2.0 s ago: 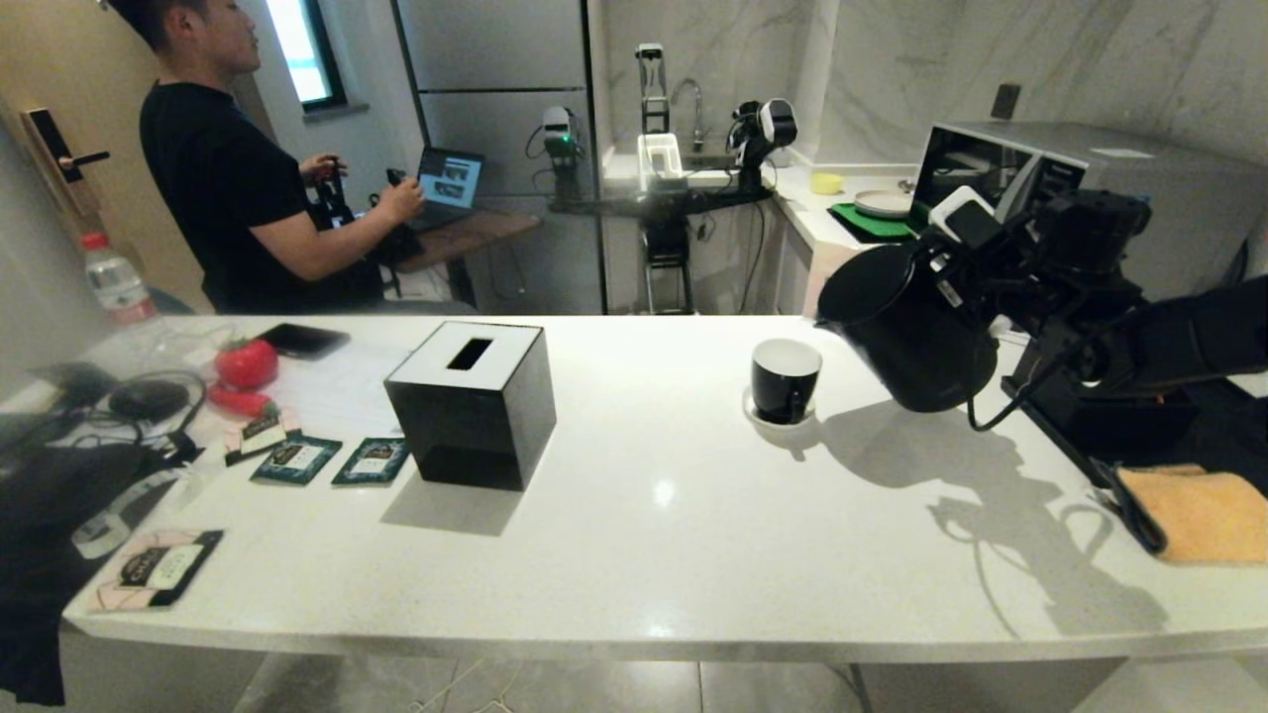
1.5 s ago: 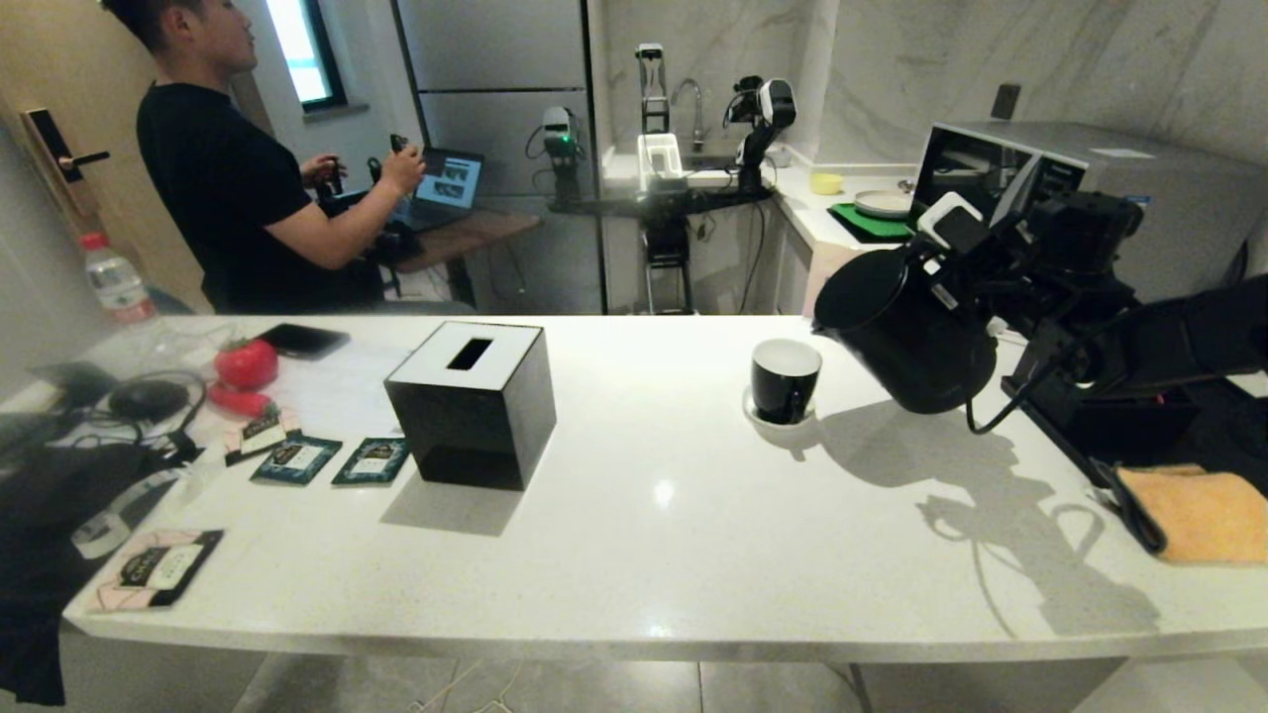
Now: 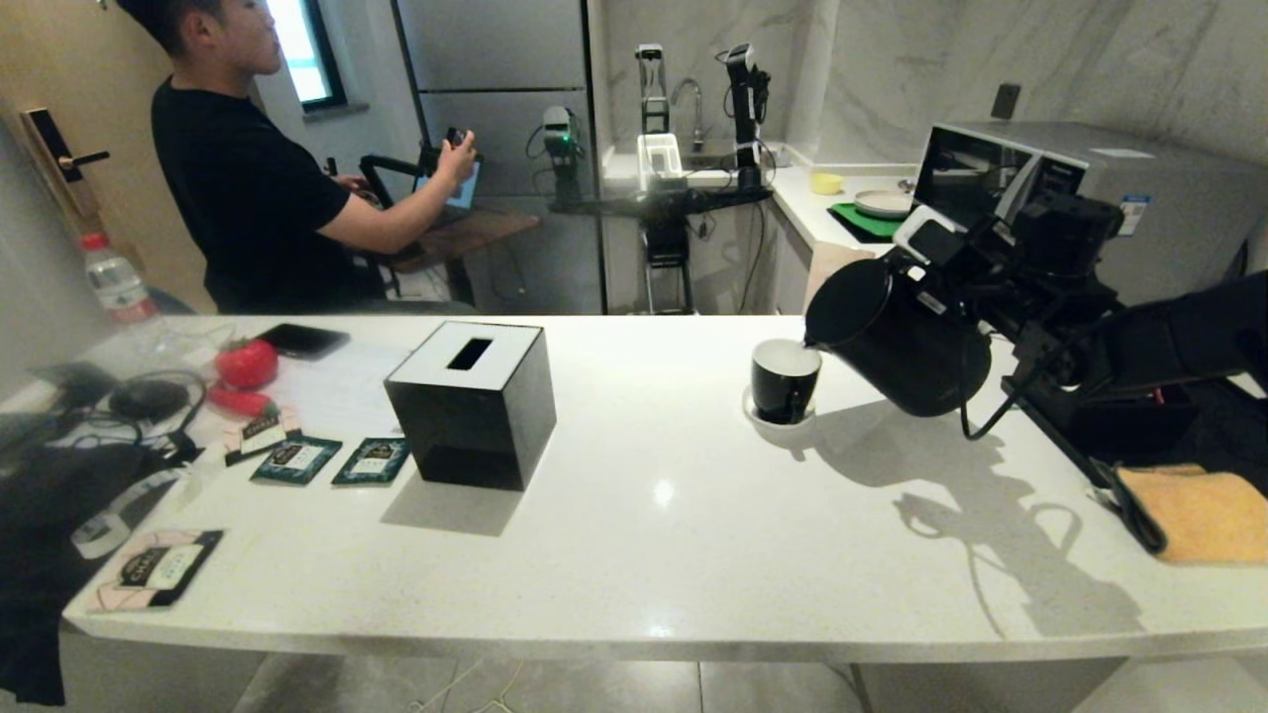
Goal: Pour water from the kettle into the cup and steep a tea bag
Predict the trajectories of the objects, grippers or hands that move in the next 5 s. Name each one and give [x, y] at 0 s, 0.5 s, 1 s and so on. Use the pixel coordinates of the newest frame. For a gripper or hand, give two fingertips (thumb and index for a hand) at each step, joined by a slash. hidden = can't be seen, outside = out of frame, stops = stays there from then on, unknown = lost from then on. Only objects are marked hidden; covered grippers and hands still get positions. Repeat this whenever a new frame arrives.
hand on the right: [456, 141]/[472, 133] [459, 138]/[475, 130] [463, 135]/[479, 127] [457, 136]/[473, 129] [420, 155]/[435, 149] [406, 171]/[419, 167] [405, 184]/[419, 180] stops
hand on the left: [355, 182]/[371, 188] [358, 174]/[373, 180] [362, 167]/[376, 171] [359, 164]/[373, 168] [333, 182]/[349, 186] [331, 207]/[347, 211] [327, 219]/[343, 222] [327, 220]/[343, 224] outside outside outside

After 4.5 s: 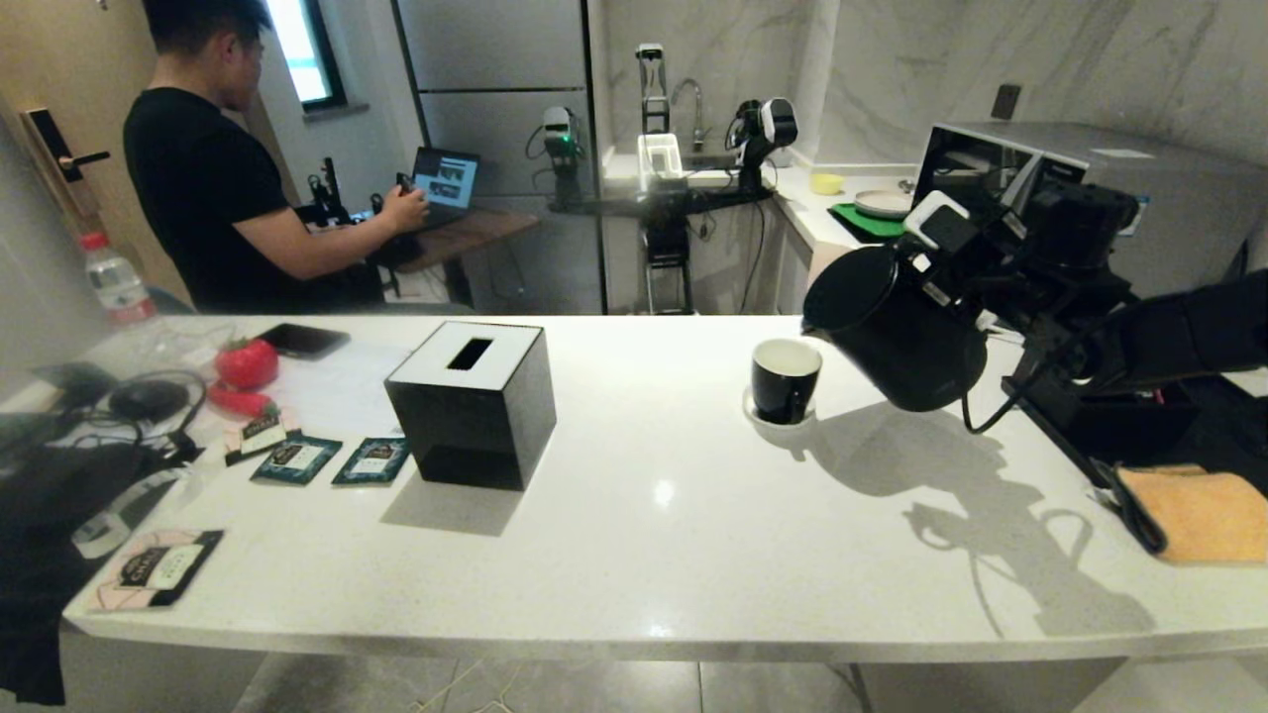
black electric kettle: [901, 323] [899, 322] [912, 324] [950, 331] [1017, 337] [1104, 342] [1197, 348] [1242, 351] hidden hidden hidden
hand on the right: [406, 192]/[420, 190] [406, 190]/[420, 188] [407, 189]/[421, 187] [408, 192]/[424, 190] [408, 191]/[423, 189] [408, 189]/[422, 187] [408, 188]/[422, 185] [408, 182]/[421, 178] [406, 168]/[418, 163] [405, 155]/[415, 149] [417, 143]/[428, 136]
hand on the left: outside outside outside [317, 224]/[331, 228] outside outside outside [345, 206]/[361, 211] [350, 194]/[366, 199] [354, 182]/[370, 188] [361, 171]/[376, 176]
robot's right gripper: [928, 232]/[945, 217] [940, 227]/[958, 214] [954, 246]/[974, 236] [1002, 259]/[1023, 252] [1076, 271]/[1101, 266] [1192, 278]/[1224, 275] outside outside outside outside outside

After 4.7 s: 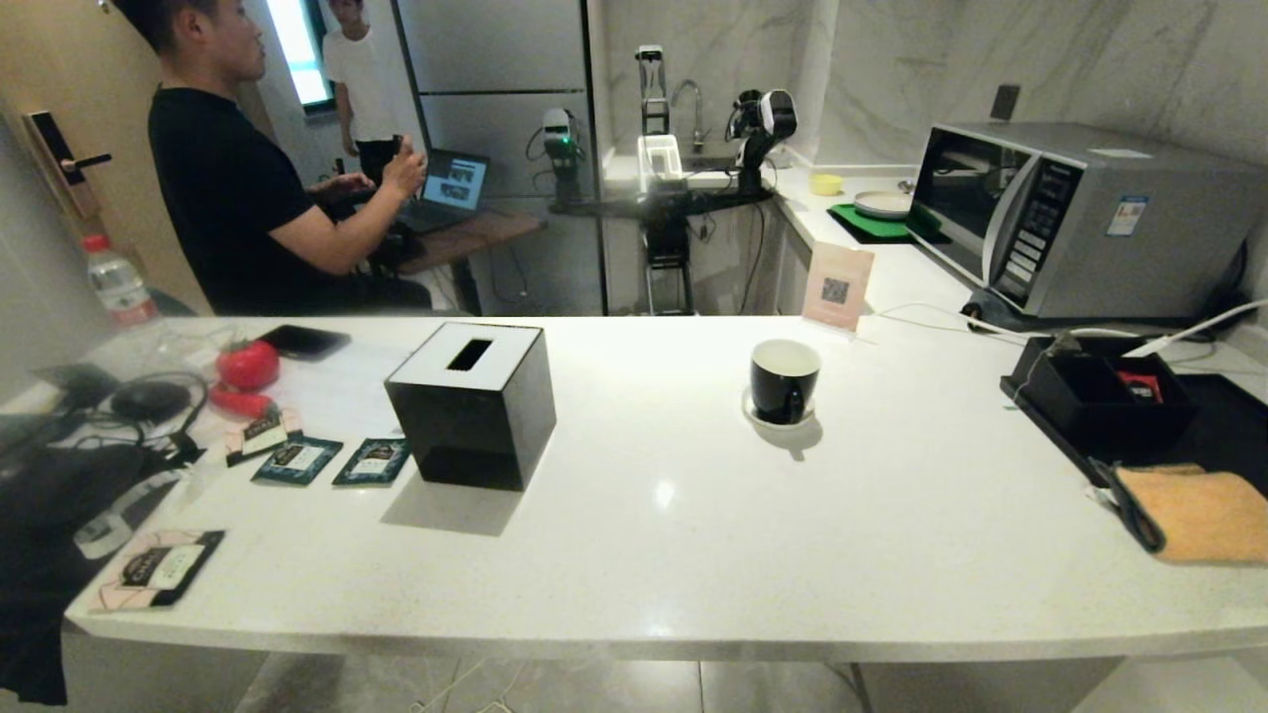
hand on the right: [404, 149]/[414, 143] [428, 137]/[439, 130] [452, 126]/[465, 117] [472, 119]/[485, 110] [484, 122]/[498, 114] [496, 127]/[509, 119] [500, 130]/[515, 122] [502, 131]/[517, 125] [501, 134]/[516, 128] [491, 138]/[506, 131] [481, 143]/[496, 135]
hand on the left: [357, 176]/[373, 182] [364, 167]/[379, 171] [371, 157]/[386, 160] [379, 151]/[393, 153] [391, 151]/[405, 153] [404, 155]/[419, 157] [409, 157]/[425, 159] [411, 158]/[427, 160] [409, 158]/[425, 160] [397, 156]/[412, 159] [385, 153]/[399, 157]

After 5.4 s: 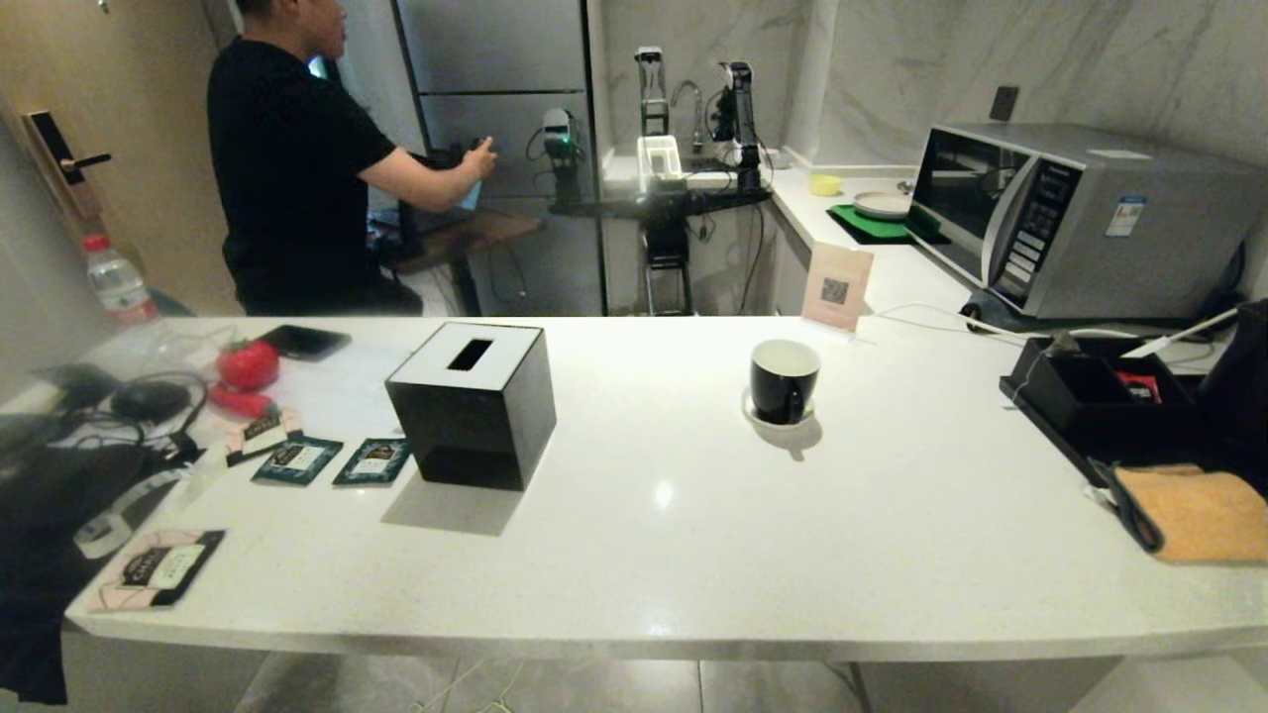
hand on the right: [479, 147]/[493, 139] [486, 157]/[500, 149] [501, 164]/[515, 156] [498, 159]/[511, 149] [483, 147]/[496, 138] [467, 135]/[481, 127] [478, 142]/[492, 135] [490, 150]/[505, 144] stops

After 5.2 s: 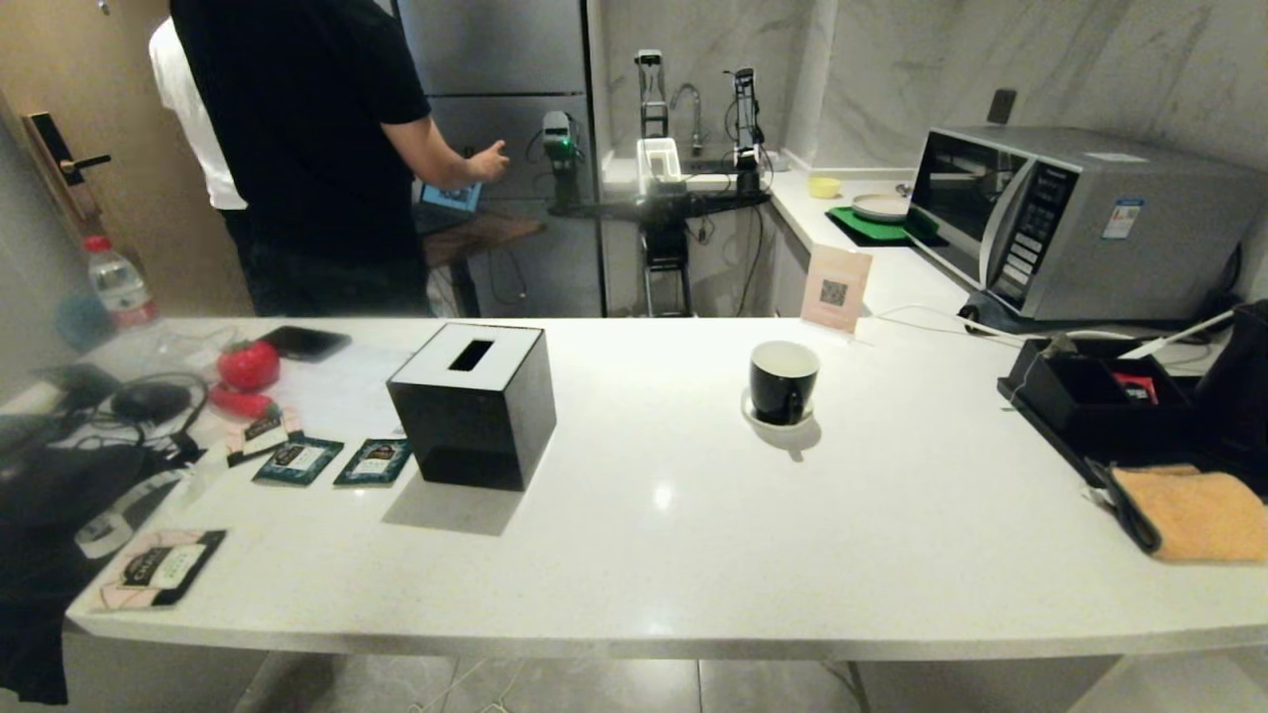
hand on the right: [491, 149]/[505, 141] [493, 149]/[507, 142] [493, 149]/[509, 143] [488, 145]/[502, 137] [475, 139]/[486, 130] [480, 153]/[489, 151] [487, 166]/[495, 172] [491, 174]/[501, 178] [493, 174]/[504, 175] [491, 168]/[503, 166] [485, 151]/[498, 149]
robot's right gripper: outside outside outside outside outside outside outside outside outside outside [1224, 346]/[1227, 346]

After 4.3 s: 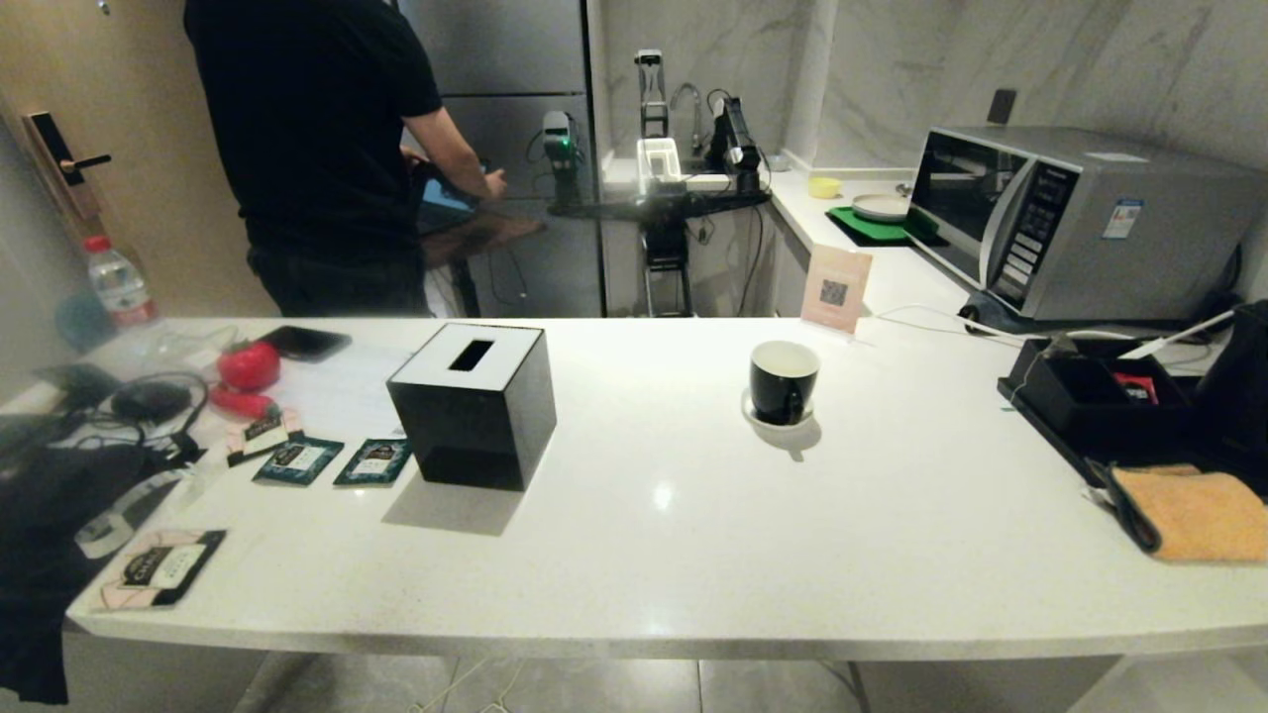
hand on the right: [493, 174]/[505, 172] [487, 157]/[500, 155] [480, 139]/[494, 137] [486, 147]/[502, 148] [490, 159]/[505, 161] [492, 165]/[508, 167] [495, 166]/[511, 168] [492, 162]/[508, 164] [486, 155]/[502, 157] [475, 144]/[490, 143] [464, 141]/[475, 137]
robot's right gripper: outside [1247, 408]/[1251, 408] [1193, 281]/[1196, 281] [1161, 274]/[1164, 274] [1161, 274]/[1164, 275] [1123, 300]/[1125, 300] [1102, 306]/[1144, 310] [1086, 294]/[1165, 302] [1062, 304]/[1150, 314] [1053, 314]/[1143, 325] [1054, 327]/[1145, 338]

